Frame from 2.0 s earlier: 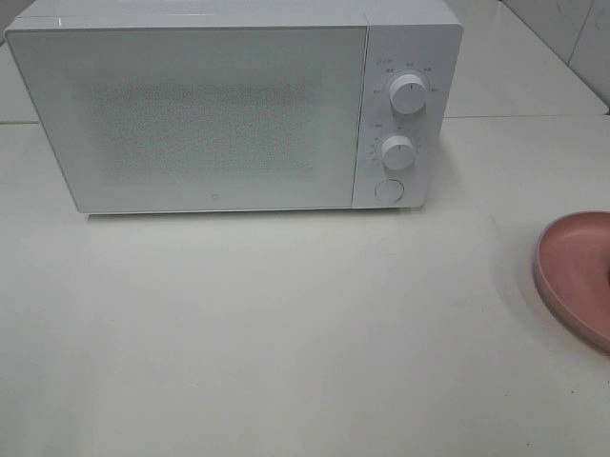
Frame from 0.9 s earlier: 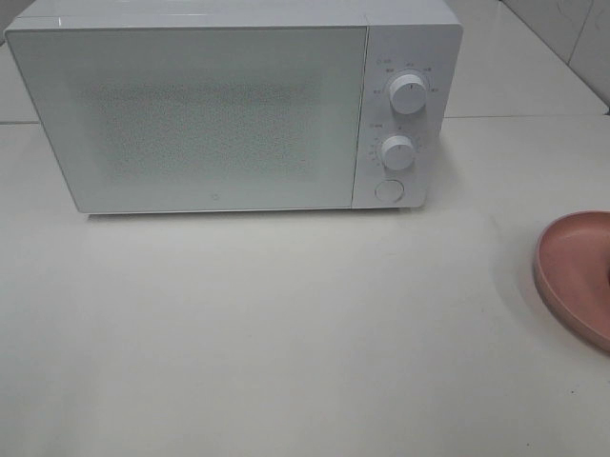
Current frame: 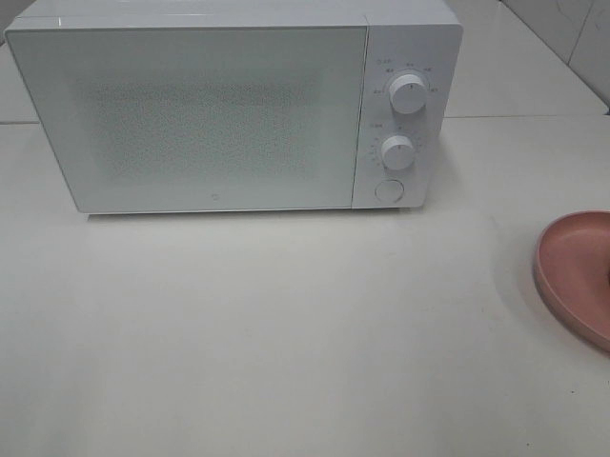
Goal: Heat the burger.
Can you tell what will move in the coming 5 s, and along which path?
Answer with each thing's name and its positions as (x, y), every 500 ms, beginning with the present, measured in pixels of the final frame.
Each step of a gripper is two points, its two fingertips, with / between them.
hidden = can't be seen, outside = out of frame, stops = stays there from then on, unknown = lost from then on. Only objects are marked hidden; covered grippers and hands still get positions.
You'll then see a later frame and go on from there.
black robot gripper: outside outside outside outside outside outside (428, 189)/(437, 189) (428, 188)/(437, 189) (429, 191)/(435, 196) (444, 201)/(446, 209) (441, 212)/(442, 220)

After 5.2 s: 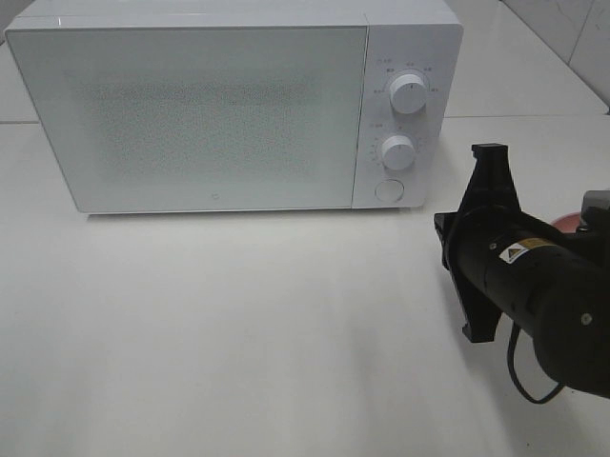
white microwave door: (200, 120) (200, 120) (200, 120) (200, 120) (200, 120) (200, 120) (200, 120) (200, 120) (198, 128) (170, 164) (105, 214)
black robot gripper: (437, 216)/(438, 224) (425, 205)/(426, 212) (413, 194)/(414, 201) (398, 188)/(399, 194) (393, 189)/(394, 195) (390, 188)/(391, 194) (387, 186)/(388, 193) stops

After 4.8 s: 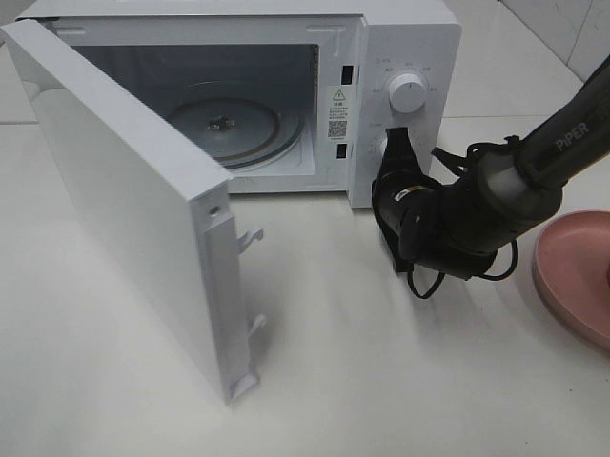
white microwave door: (133, 199) (63, 236) (53, 242) stops
black robot gripper: (383, 186)/(384, 192) (383, 185)/(384, 191) (384, 180)/(385, 187) (383, 181)/(373, 208) (423, 208)/(429, 229) (491, 255)/(530, 251) (542, 292)/(608, 269) (525, 299)/(602, 275) (514, 314)/(600, 291) (511, 324)/(589, 302) (533, 320)/(571, 305)

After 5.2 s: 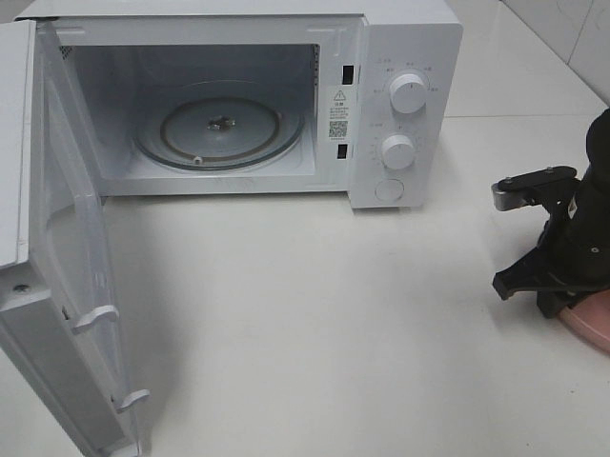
pink plate: (608, 284) (608, 284) (608, 284) (608, 286) hidden hidden hidden (608, 271) (607, 268) (589, 261) (543, 249)
burger: hidden hidden hidden hidden hidden hidden hidden hidden hidden (606, 230) (567, 210)
black robot gripper: (549, 315)/(561, 305) (549, 313)/(561, 303) (554, 317)/(563, 306) (557, 323)/(566, 312) (568, 323)/(577, 312) (579, 324)/(587, 312) (589, 329)/(596, 317) (599, 338)/(605, 326) (588, 344)/(592, 330) (570, 341)/(573, 327) (542, 333)/(543, 318)

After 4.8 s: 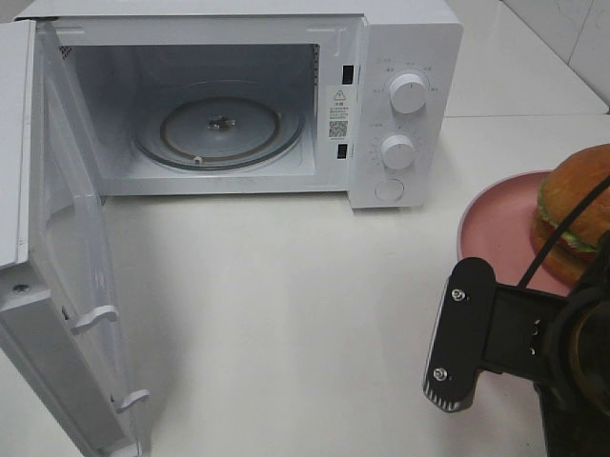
pink plate: (569, 253) (504, 244) (442, 239) (386, 255) (353, 258) (355, 256) (340, 246) (319, 236) (297, 225) (271, 206) (249, 191)
burger: (600, 217) (518, 200) (446, 186) (381, 192) (343, 197) (341, 199) (326, 192) (306, 182) (286, 173) (265, 155) (244, 142)
black robot gripper: (558, 335)/(559, 321) (518, 329)/(519, 314) (476, 323)/(477, 309) (435, 336)/(436, 321) (412, 338)/(413, 324) (426, 325)/(428, 311) (414, 308)/(416, 294) (393, 290)/(395, 277) (372, 272)/(374, 260) (338, 247)/(340, 236) (310, 230)/(312, 219)

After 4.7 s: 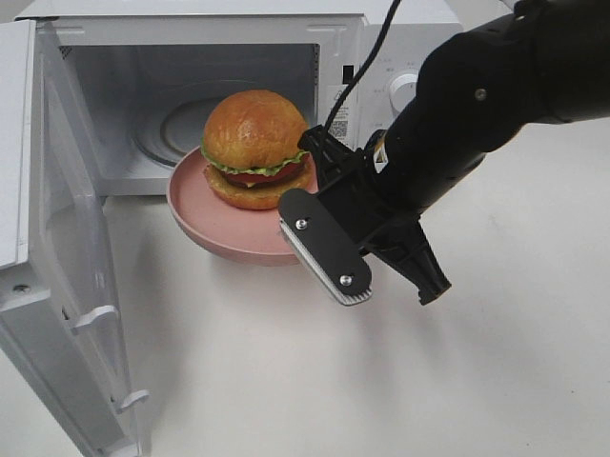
pink plate: (262, 200) (242, 187) (227, 174) (221, 158) (217, 141) (220, 131) (226, 126) (220, 121) stops
burger: (257, 149) (237, 139) (225, 129) (222, 116) (216, 100) (219, 92) (226, 88) (220, 87) stops
black robot gripper: (327, 239)/(329, 228) (301, 226)/(303, 214) (278, 215)/(280, 203) (262, 201)/(263, 190) (251, 183)/(252, 173) (249, 171)/(250, 162) (251, 163)/(252, 153) (247, 161)/(247, 145) (257, 173)/(251, 129) (267, 184)/(255, 114) (288, 195)/(278, 109)

